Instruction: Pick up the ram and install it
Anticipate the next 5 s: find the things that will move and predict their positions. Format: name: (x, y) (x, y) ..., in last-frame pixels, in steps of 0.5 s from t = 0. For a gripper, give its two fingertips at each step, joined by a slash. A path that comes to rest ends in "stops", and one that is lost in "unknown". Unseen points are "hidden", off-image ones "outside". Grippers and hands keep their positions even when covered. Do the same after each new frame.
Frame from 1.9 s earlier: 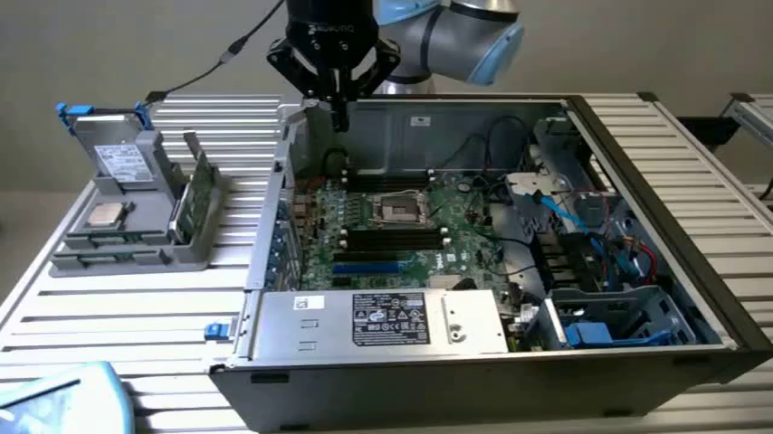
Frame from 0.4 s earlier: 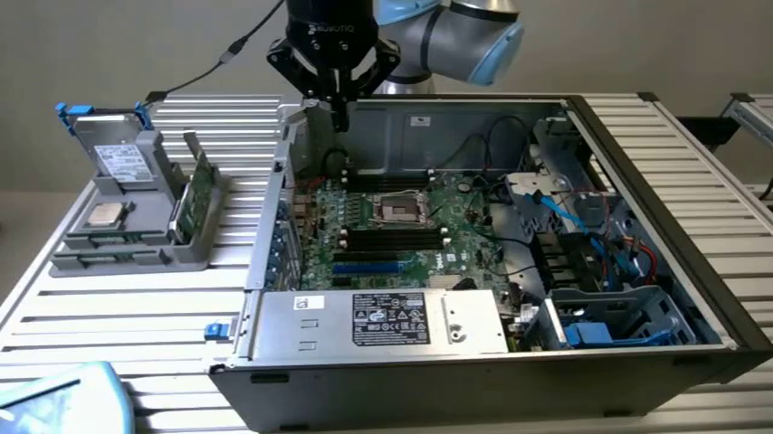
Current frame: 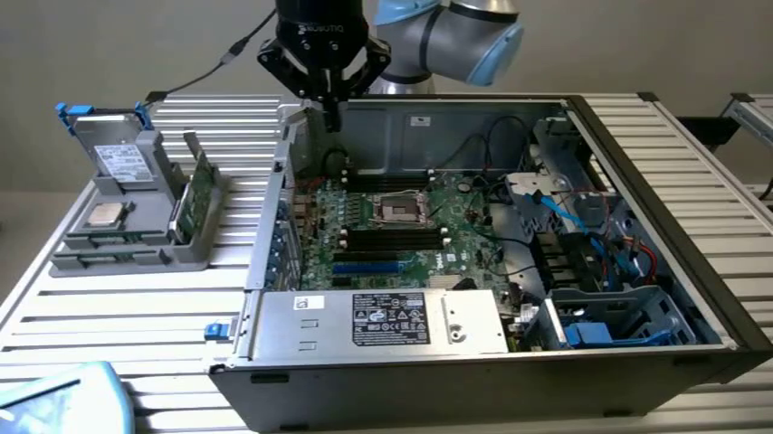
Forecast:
gripper: (334, 126)/(334, 126) (314, 126)/(314, 126) (294, 126)/(293, 126) (274, 126)/(273, 126) (253, 126)/(252, 126) (232, 126)/(231, 126) (210, 126)/(210, 126) (189, 127)/(188, 127) (167, 127)/(166, 127) (144, 127)/(143, 127) (122, 127)/(121, 127)

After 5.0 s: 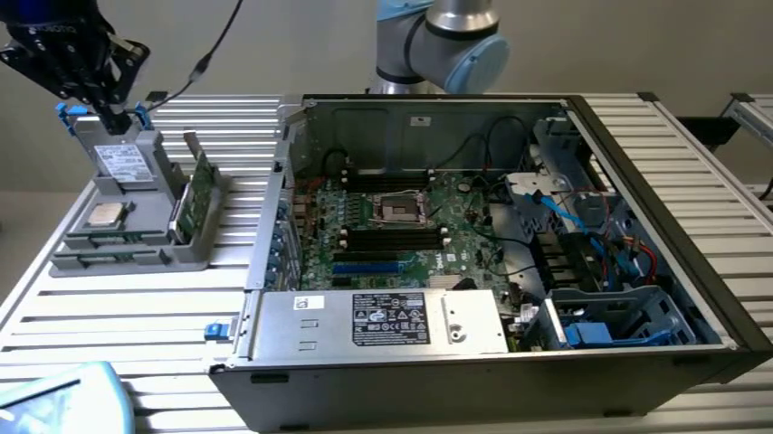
gripper: (122, 127)/(121, 127) (99, 128)/(98, 128) (82, 129)/(81, 129) (72, 132)/(71, 132) (66, 135)/(65, 135) stops

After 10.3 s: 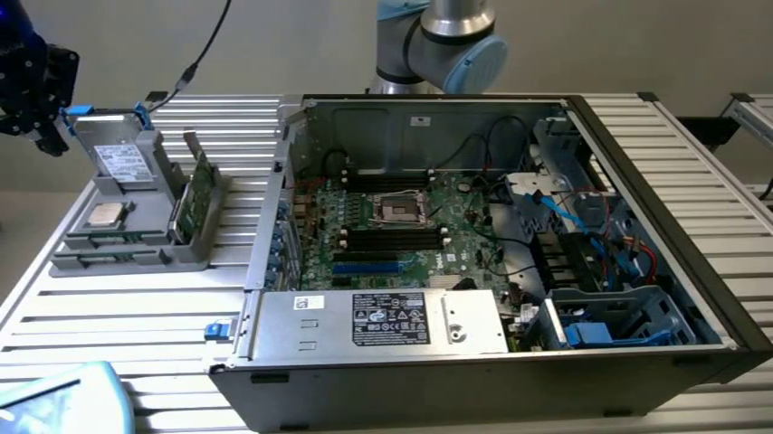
gripper: (55, 149)/(55, 149) (60, 151)/(60, 151) (65, 153)/(65, 154) (67, 157)/(66, 157) (68, 161)/(68, 161) (69, 164)/(69, 164) (69, 166)/(69, 167) (69, 168)/(69, 168) (69, 168)/(68, 170) (72, 163)/(67, 177) (77, 168)/(70, 184)

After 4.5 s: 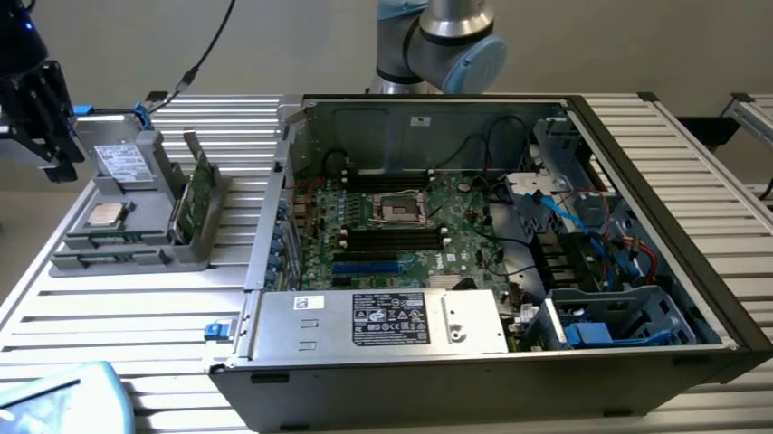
gripper: (72, 163)/(67, 177) (77, 168)/(70, 184) (81, 174)/(75, 190) (85, 180)/(79, 196) (89, 185)/(83, 201) (93, 191)/(87, 207) (96, 196)/(91, 212) (100, 201)/(95, 217) (104, 206)/(98, 222) (106, 212)/(101, 228) (107, 218)/(102, 234)

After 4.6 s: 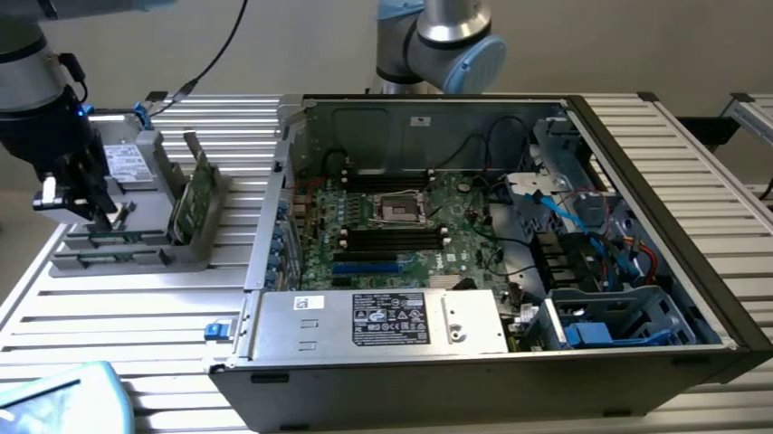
gripper: (107, 213)/(102, 229) (107, 219)/(102, 235) (110, 225)/(105, 241) (112, 229)/(107, 246) (113, 234)/(108, 250) (116, 238)/(111, 254) (119, 242)/(114, 258) stops

